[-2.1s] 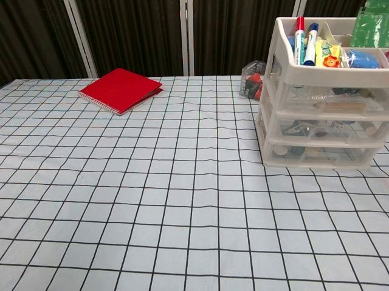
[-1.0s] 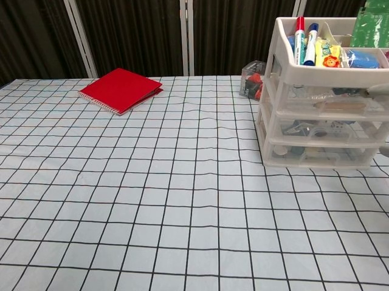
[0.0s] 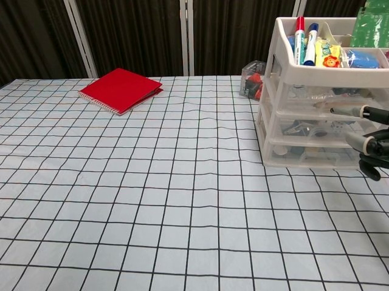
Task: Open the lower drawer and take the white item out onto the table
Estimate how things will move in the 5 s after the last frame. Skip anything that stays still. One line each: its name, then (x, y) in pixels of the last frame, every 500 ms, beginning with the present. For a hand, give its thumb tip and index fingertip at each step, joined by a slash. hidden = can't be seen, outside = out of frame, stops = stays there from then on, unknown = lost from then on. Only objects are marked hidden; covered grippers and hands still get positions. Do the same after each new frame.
white drawstring pouch: (318, 93) (318, 93) (317, 93) (314, 96) (313, 98) (313, 103) (315, 104) (316, 101) (316, 104) stops
clear plastic drawer: (329, 97) (329, 97) (328, 97) (326, 101) (326, 105) (325, 112) (326, 113) (327, 110) (326, 113) stops
white plastic drawer cabinet: (326, 93) (326, 93) (325, 93) (324, 97) (323, 98) stops
five-fingered robot hand: (346, 136)/(331, 110) (341, 127)/(328, 106) (331, 131)/(320, 110) (330, 129)/(314, 113) (335, 139)/(313, 120) (336, 156)/(312, 131) (344, 158)/(322, 132) (353, 144)/(334, 121) outside (388, 137)/(379, 106) (388, 138)/(378, 107)

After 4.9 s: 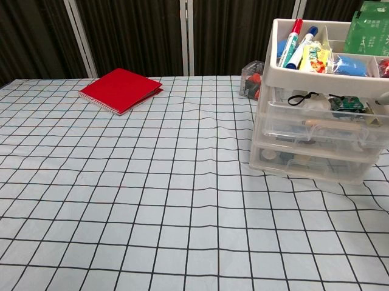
white drawstring pouch: (315, 104) (319, 113) (320, 119) (321, 121) (321, 121) (324, 129) stops
clear plastic drawer: (326, 113) (328, 121) (329, 126) (329, 129) (329, 129) (332, 135) stops
five-fingered robot hand: (388, 133)/(376, 101) (388, 155)/(385, 130) outside outside outside outside outside outside (388, 91)/(360, 62) (374, 113)/(352, 89) (354, 119)/(325, 95)

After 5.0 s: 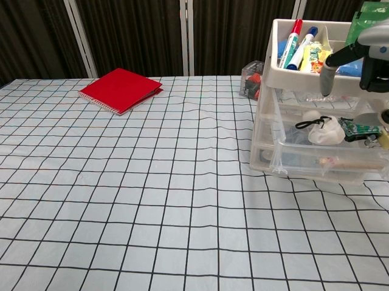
white drawstring pouch: (325, 131) (325, 131) (325, 131) (325, 131) (324, 133) (323, 133) (322, 120) (316, 101) (277, 96) (246, 142) (242, 182)
five-fingered robot hand: (354, 119)/(325, 95) (356, 130)/(320, 104) (351, 136)/(318, 114) (345, 141)/(314, 121) (338, 143)/(318, 125) (335, 141)/(331, 128) (334, 129)/(334, 118) (328, 111)/(331, 99) (288, 95)/(286, 80) (276, 81)/(252, 58) (321, 50)/(303, 10)

